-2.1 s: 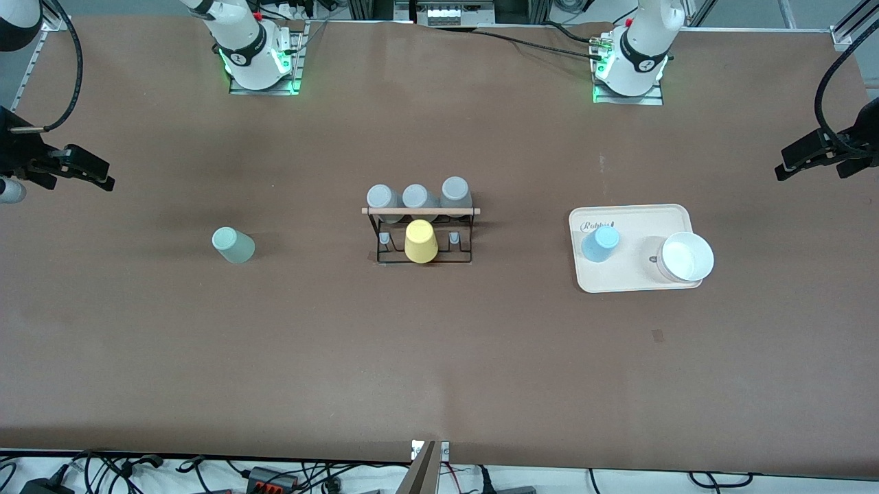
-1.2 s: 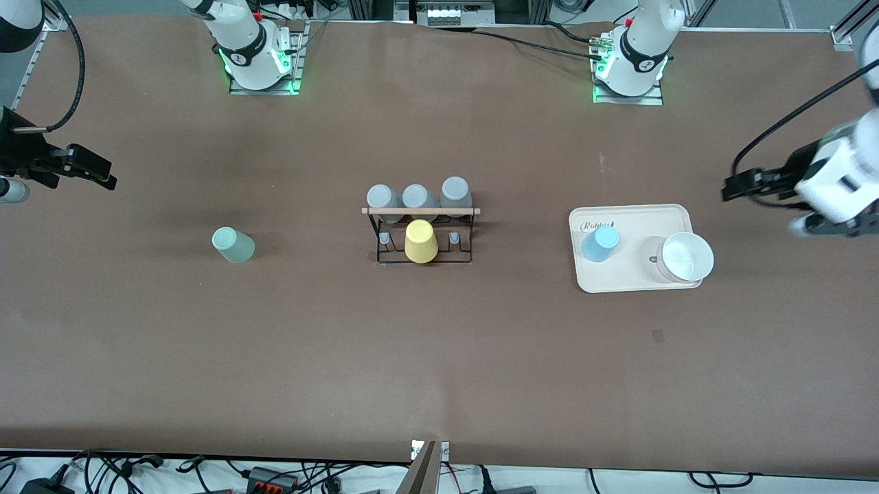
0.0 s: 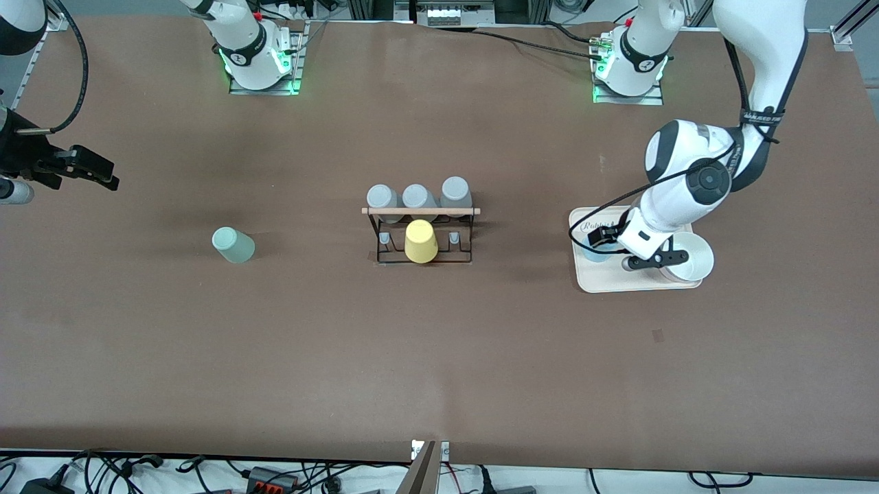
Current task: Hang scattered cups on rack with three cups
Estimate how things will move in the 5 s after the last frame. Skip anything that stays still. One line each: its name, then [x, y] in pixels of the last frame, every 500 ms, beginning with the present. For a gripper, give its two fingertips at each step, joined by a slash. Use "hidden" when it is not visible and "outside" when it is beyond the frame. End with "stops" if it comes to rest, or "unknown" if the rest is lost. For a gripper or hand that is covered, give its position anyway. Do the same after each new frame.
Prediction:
light blue cup: [600, 244] [600, 244] [601, 246] [565, 250] [504, 243] [461, 243] hidden hidden [452, 246] hidden [453, 242]
robot's left gripper: [595, 245]/[630, 240] [588, 238]/[621, 233] [594, 240]/[617, 237] [579, 246]/[606, 237] [488, 229]/[514, 217] [443, 230]/[468, 217] [443, 234]/[466, 221] [436, 236]/[459, 224] [435, 239]/[464, 223] [483, 253]/[520, 231] [610, 253]/[654, 233]
robot's right gripper: [62, 185]/[114, 186] [62, 185]/[114, 185] [62, 185]/[114, 185] [63, 185]/[115, 186] [77, 192]/[128, 193] [99, 201]/[147, 201] [127, 213]/[173, 211] [133, 216]/[178, 214] [132, 216]/[177, 215] [136, 217]/[181, 215] [189, 232]/[229, 230]

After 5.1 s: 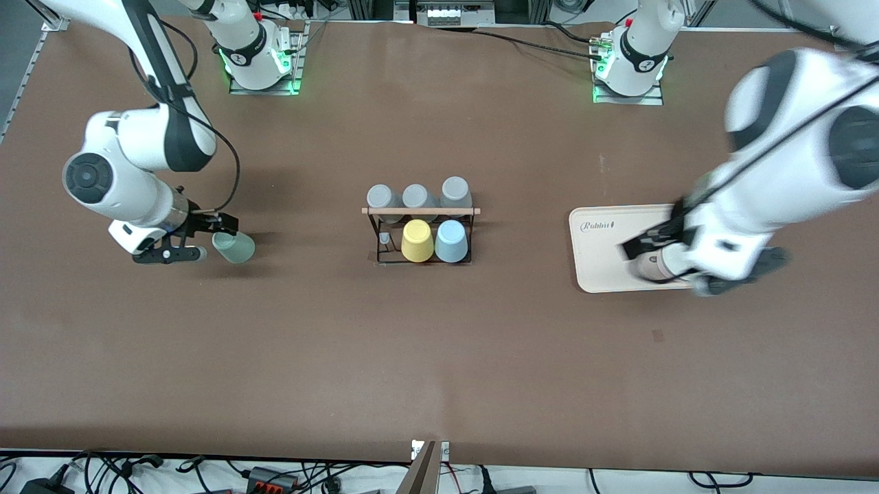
mint green cup: [233, 246] [233, 246] [233, 246] [245, 252] [263, 262] [332, 251] [383, 242] stops
robot's left gripper: [627, 252]/[672, 233] [757, 214]/[809, 207] [757, 157]/[814, 157] [763, 147]/[820, 147] [786, 139]/[848, 138] [781, 149]/[842, 148] [757, 141]/[817, 139] [761, 141]/[821, 138] stops
robot's right gripper: [193, 233]/[232, 232] [204, 243]/[240, 242] [205, 243]/[241, 243] [217, 250]/[243, 248] [240, 254]/[271, 252] [348, 234]/[377, 241] [368, 227]/[396, 236] [368, 229]/[394, 239] [367, 232]/[392, 242] [340, 238]/[377, 257] [227, 264]/[272, 279]

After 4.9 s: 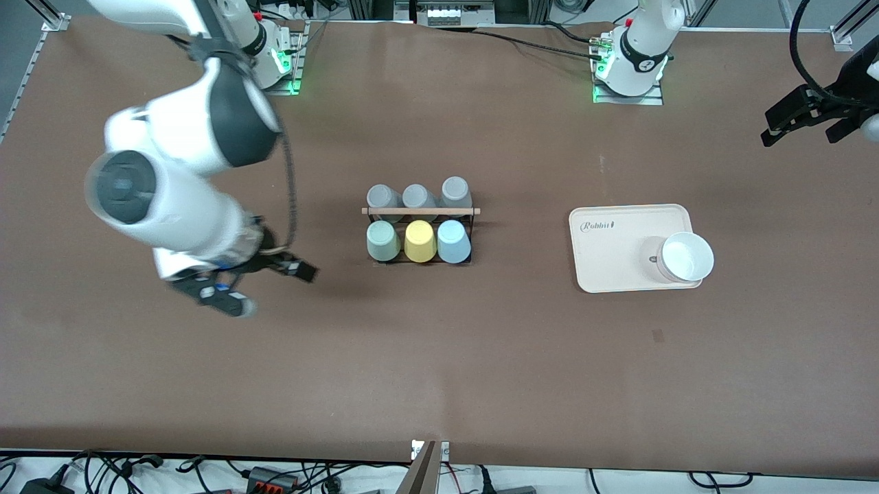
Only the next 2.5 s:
robot's right gripper: [266, 257]/[308, 275] [141, 269]/[190, 282] [39, 253]/[94, 257] [46, 232]/[100, 235] [61, 200]/[114, 201] unknown

